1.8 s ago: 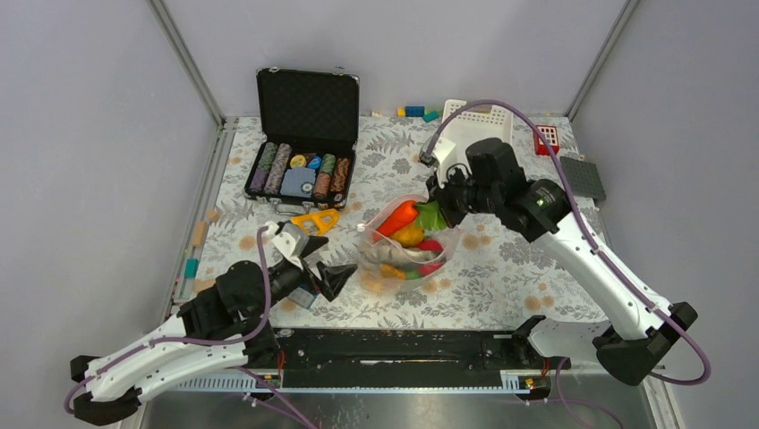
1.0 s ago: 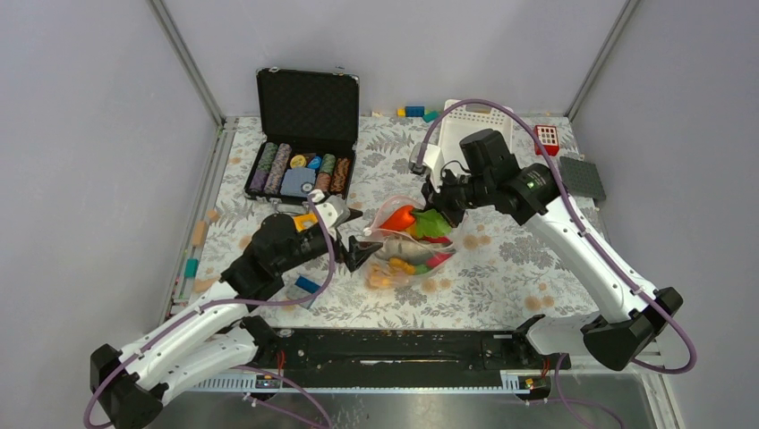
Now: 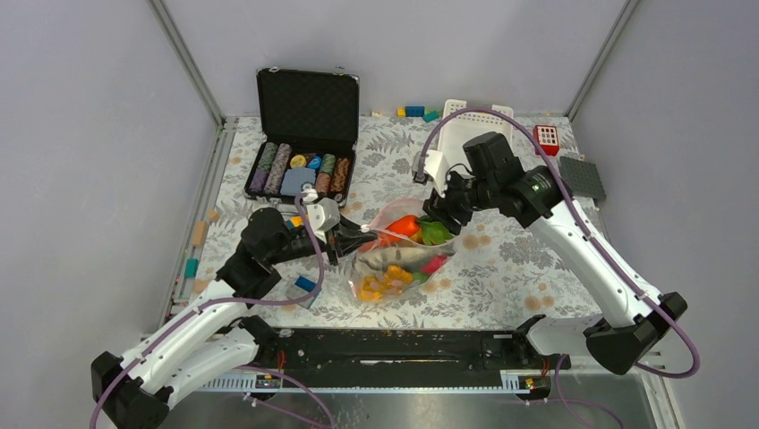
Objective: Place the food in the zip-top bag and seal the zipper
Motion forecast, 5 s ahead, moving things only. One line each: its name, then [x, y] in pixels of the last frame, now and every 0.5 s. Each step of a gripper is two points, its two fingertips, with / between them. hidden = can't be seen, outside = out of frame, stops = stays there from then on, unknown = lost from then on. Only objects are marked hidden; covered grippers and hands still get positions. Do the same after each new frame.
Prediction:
clear zip-top bag of toy food: [402, 251] [401, 254] [400, 259] [398, 265] [397, 266] [396, 267] [394, 267] [392, 266] [391, 265] [388, 265] [384, 266]
robot's left gripper: [378, 233]/[378, 234] [379, 238]/[379, 238] [377, 241]/[377, 241] [377, 241]/[377, 241] [374, 239]/[374, 239] [368, 240]/[368, 240] [362, 234]/[362, 235] [360, 231]/[360, 232] [356, 231]/[356, 232] [343, 196]/[363, 237] [407, 201]/[400, 248]
robot's right gripper: [430, 224]/[436, 203] [424, 229]/[429, 195] [372, 235]/[369, 209] [366, 246]/[361, 227] [363, 236]/[362, 233] [371, 237]/[370, 234] [410, 234]/[411, 231] [439, 229]/[440, 226] [447, 233]/[447, 233] [439, 242]/[439, 242] [431, 245]/[431, 245]

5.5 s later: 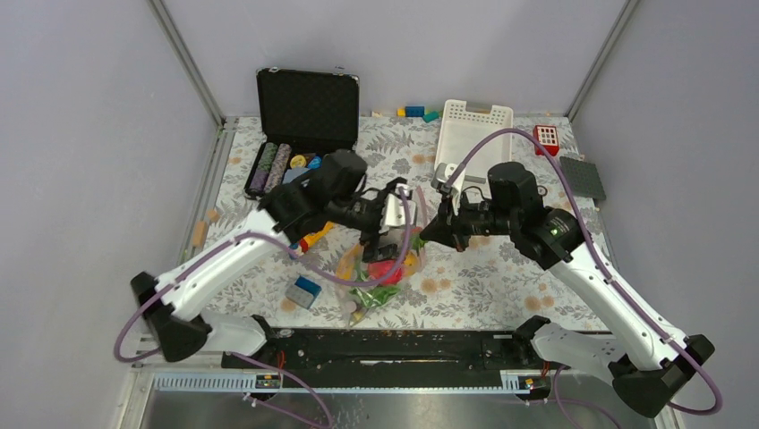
clear zip-top bag of toy food: [381, 267] [372, 257] [365, 256] [366, 256] [366, 279] [370, 277] [360, 287] [366, 287] [369, 277] [381, 275] [409, 279]
robot's left gripper: [411, 215]/[406, 257] [375, 210]/[394, 248] [377, 228]/[394, 251] [376, 232]/[376, 232] [380, 262]/[380, 262] [382, 270]/[382, 270] [376, 270]/[376, 270] [374, 262]/[374, 263] [371, 247]/[371, 248] [354, 223]/[376, 261] [357, 195]/[380, 224]
robot's right gripper: [420, 235]/[420, 235] [397, 226]/[397, 226] [378, 218]/[378, 218] [379, 215]/[379, 215] [386, 238]/[402, 215] [432, 281]/[438, 241] [398, 289]/[399, 258] [396, 279]/[396, 277] [409, 261]/[410, 259] [419, 261]/[419, 259] [419, 250]/[420, 248]

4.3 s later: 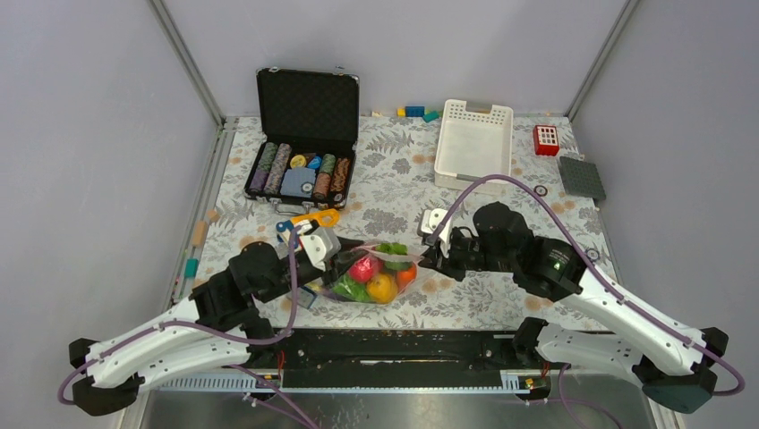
clear zip-top bag of toy food: [371, 274] [403, 279] [411, 278] [412, 277] [412, 277] [413, 277] [414, 277] [416, 276] [417, 276] [419, 277] [428, 282]
robot's left gripper: [364, 241]/[369, 250] [337, 188]/[366, 221] [392, 237]/[398, 244] [385, 238]/[388, 241] [378, 222]/[384, 226] [386, 236]/[386, 237] [389, 251]/[389, 252] [393, 250]/[407, 261] [388, 235]/[405, 244] [393, 235]/[407, 241] [395, 243]/[406, 248]
robot's right gripper: [419, 261]/[420, 259] [418, 250]/[418, 248] stops

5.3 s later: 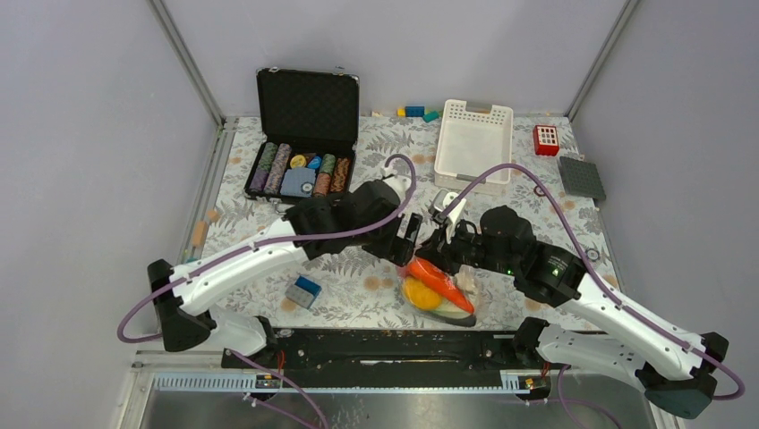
clear zip-top bag of toy food: [436, 287] [433, 286] [430, 284] [426, 283] [423, 282] [420, 281] [416, 280] stops
robot's left gripper: [384, 242]/[413, 256] [352, 225]/[383, 249] [368, 228]/[387, 267] [384, 201]/[398, 247] [413, 214]/[416, 261] [414, 215]/[420, 258] [420, 237]/[423, 249] [416, 244]/[418, 259] [408, 260]/[408, 261] [403, 261]/[403, 262] [414, 240]/[417, 262]

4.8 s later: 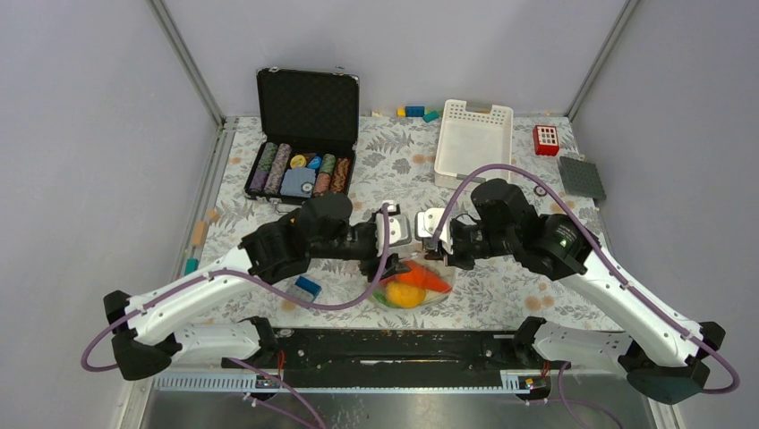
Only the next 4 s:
clear zip-top bag of toy food: [410, 280] [412, 283] [410, 281] [409, 280] [416, 270] [419, 263] [422, 242] [473, 231] [498, 252]
robot's left gripper: [408, 242]/[411, 268] [417, 243]/[419, 264] [425, 246]/[426, 254] [420, 247]/[420, 250] [393, 244]/[394, 247] [367, 241]/[369, 243] [337, 219]/[369, 240] [313, 206]/[350, 213] [290, 207]/[327, 196]
robot's right gripper: [425, 256]/[425, 256] [425, 254]/[425, 254] [422, 249]/[422, 249] [422, 249]/[422, 249] [436, 235]/[436, 235] [442, 227]/[442, 227] [453, 213]/[453, 213] [515, 223]/[515, 223] [547, 253]/[581, 273]

